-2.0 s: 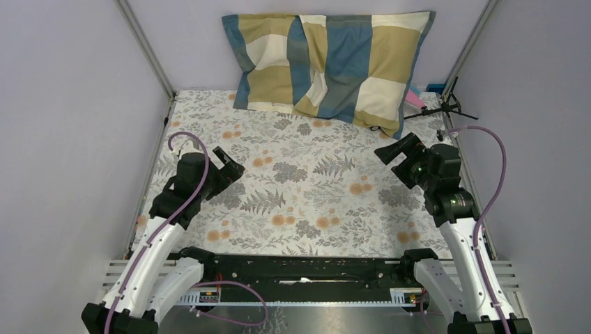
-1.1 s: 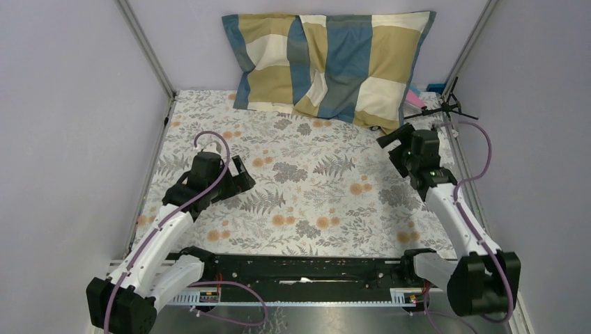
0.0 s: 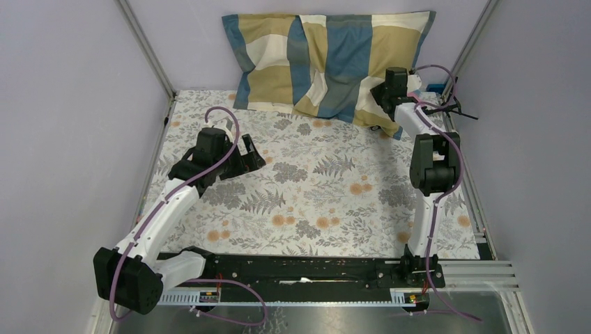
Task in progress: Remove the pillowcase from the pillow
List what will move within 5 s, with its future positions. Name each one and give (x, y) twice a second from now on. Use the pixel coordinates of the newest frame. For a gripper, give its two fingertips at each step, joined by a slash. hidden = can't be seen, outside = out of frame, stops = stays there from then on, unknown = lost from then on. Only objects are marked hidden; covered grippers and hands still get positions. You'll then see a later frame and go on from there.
blue, tan and cream checked pillowcase: (330, 68) (330, 68) (330, 68) (330, 68) (319, 77) (307, 115) (325, 161) (339, 176) (343, 180) (338, 182) (321, 188)
robot's left gripper: (241, 170)/(264, 162) (244, 170)/(267, 162) (240, 173)/(263, 165) (240, 174)/(264, 166) (243, 170)/(266, 163) (241, 175)/(263, 167) (236, 186)/(259, 178) (247, 178)/(270, 172) (263, 163)/(285, 158) (282, 181)/(282, 181) (275, 210)/(293, 209)
robot's right gripper: (372, 90)/(374, 92) (341, 77)/(354, 89) (361, 70)/(378, 87) (374, 85)/(377, 88) (351, 88)/(351, 88) (325, 130)/(325, 130) (368, 154)/(382, 160) (357, 146)/(380, 154) (332, 153)/(354, 164) (339, 163)/(339, 163) (307, 165)/(307, 165)

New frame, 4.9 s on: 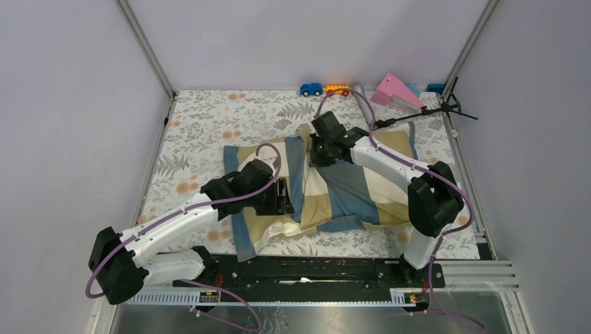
blue, tan and cream checked pillowcase: (320, 187) (323, 189) (323, 189) (323, 188) (323, 188) (323, 188) (323, 188) (323, 187) (323, 185) (327, 178) (330, 172)
cream pillow with yellow edge: hidden hidden hidden (325, 184) (325, 184) (325, 184) (325, 184) (325, 183) (325, 181) (329, 176) (333, 171)
robot's left gripper: (281, 212)/(293, 211) (277, 182)/(300, 181) (288, 180)/(302, 180) (262, 180)/(262, 180) (259, 191)/(259, 191) (260, 192)/(260, 192) (261, 192)/(261, 192) (258, 195)/(258, 195) (254, 199)/(254, 199) (260, 185)/(262, 184) (267, 182)/(285, 173)
robot's right gripper: (311, 165)/(311, 165) (321, 174)/(322, 174) (325, 178)/(326, 178) (318, 172)/(325, 172) (286, 175)/(310, 172) (278, 183)/(302, 178) (274, 181)/(297, 175) (279, 198)/(300, 190) (296, 180)/(296, 180) (314, 161)/(314, 161) (314, 157)/(314, 157)

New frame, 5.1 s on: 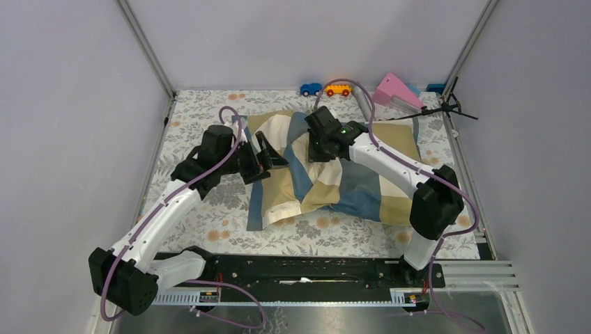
blue, tan and cream checked pillowcase: (331, 170) (331, 172) (331, 171) (332, 164) (334, 163) (339, 172) (342, 181) (338, 186) (333, 193) (329, 199) (329, 201)
cream pillow with yellow edge: (334, 170) (334, 171) (335, 170) (337, 166) (337, 165) (339, 174) (339, 182) (336, 187) (332, 193) (330, 198) (330, 198)
robot's left gripper: (270, 175)/(288, 163) (283, 170)/(305, 157) (263, 193)/(274, 186) (270, 196)/(272, 194) (273, 192)/(278, 190) (255, 170)/(276, 163) (235, 171)/(259, 159) (233, 160)/(256, 151) (256, 141)/(278, 142) (270, 152)/(274, 152) (249, 148)/(249, 148)
robot's right gripper: (312, 159)/(312, 159) (310, 163)/(310, 163) (311, 162)/(311, 162) (323, 152)/(323, 152) (313, 144)/(313, 144) (317, 153)/(317, 153) (317, 160)/(317, 160) (311, 160)/(311, 160) (301, 170)/(301, 170) (299, 176)/(299, 176) (303, 183)/(303, 183)

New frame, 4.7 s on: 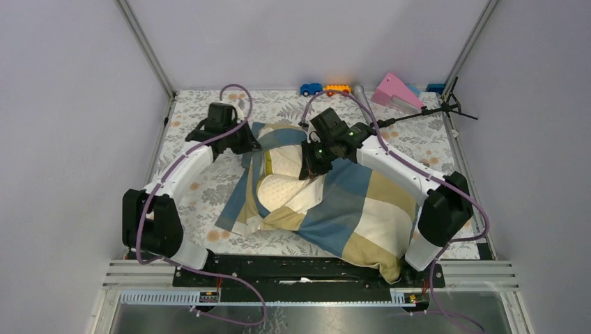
blue, tan and cream checked pillowcase: (328, 200) (329, 202) (330, 192) (329, 195) (330, 197) (332, 197) (329, 192) (330, 191) (328, 185) (324, 188) (320, 189)
cream pillow with yellow edge: (330, 198) (330, 198) (334, 186) (329, 191) (330, 194) (334, 197) (325, 186) (320, 170) (315, 167) (309, 174) (304, 182)
robot's left gripper: (260, 147)/(260, 147) (254, 161)/(254, 160) (254, 174)/(254, 174) (270, 166)/(270, 165) (281, 164)/(281, 164) (284, 163)/(284, 162) (280, 157)/(280, 157) (272, 180)/(272, 180) (262, 165)/(275, 156) (233, 174)/(251, 160) (205, 177)/(224, 157)
robot's right gripper: (301, 179)/(301, 179) (306, 177)/(306, 177) (320, 143)/(320, 143) (294, 148)/(301, 147) (254, 144)/(279, 136) (281, 169)/(299, 163) (279, 146)/(279, 146) (297, 99)/(297, 99) (282, 101)/(289, 102) (287, 134)/(312, 133) (303, 169)/(327, 170)

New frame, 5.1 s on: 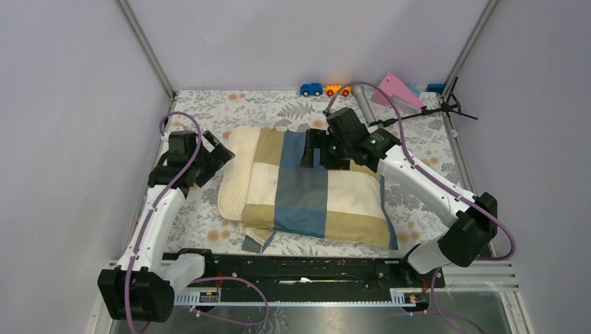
blue, tan and cream checked pillowcase: (319, 189) (319, 189) (321, 189) (329, 189) (338, 186) (337, 186) (340, 180) (346, 182) (347, 184) (345, 184) (340, 187)
cream pillow with yellow edge: (303, 184) (303, 184) (304, 184) (302, 180) (301, 171) (303, 165) (290, 150) (286, 155) (285, 158) (284, 162) (286, 170)
robot's left gripper: (214, 173)/(233, 155) (221, 191)/(240, 174) (242, 193)/(247, 189) (241, 186)/(242, 186) (242, 180)/(242, 180) (254, 162)/(255, 161) (236, 137)/(236, 137) (218, 160)/(219, 160) (237, 156)/(237, 156) (213, 167)/(214, 166) (237, 166)/(238, 165)
robot's right gripper: (300, 166)/(324, 167) (274, 166)/(299, 164) (292, 188)/(314, 185) (325, 183)/(325, 183) (368, 166)/(368, 166) (343, 166)/(343, 166) (368, 172)/(368, 172) (384, 167)/(384, 167) (368, 158)/(368, 158) (387, 163)/(387, 163) (339, 154)/(360, 157)

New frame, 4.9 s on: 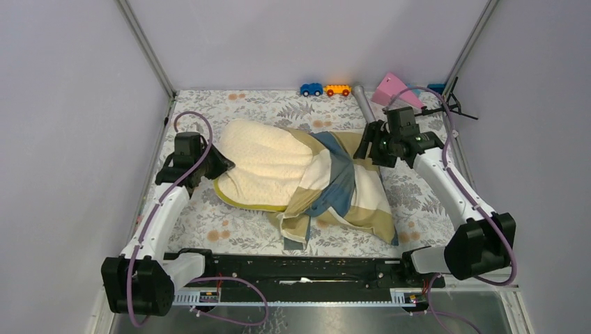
blue, tan and cream checked pillowcase: (339, 187) (343, 187) (344, 187) (342, 196) (342, 188) (349, 121) (350, 113) (343, 152) (346, 168) (351, 173) (351, 173)
cream pillow with yellow edge: (285, 170) (289, 172) (290, 173) (283, 168) (281, 159) (276, 110) (285, 128) (295, 183) (297, 195) stops
robot's left gripper: (233, 164)/(233, 164) (240, 170)/(241, 170) (239, 176)/(239, 175) (208, 177)/(208, 176) (209, 176)/(209, 176) (216, 116)/(216, 115) (201, 192)/(225, 177) (203, 189)/(226, 170) (208, 203)/(229, 183) (238, 230)/(257, 212) (251, 223)/(259, 214)
robot's right gripper: (353, 157)/(371, 162) (305, 137)/(329, 134) (312, 144)/(314, 144) (353, 143)/(353, 143) (366, 139)/(366, 139) (360, 43)/(360, 43) (355, 148)/(355, 148) (363, 178)/(379, 185) (379, 149)/(404, 156) (352, 168)/(374, 175) (343, 180)/(355, 182)

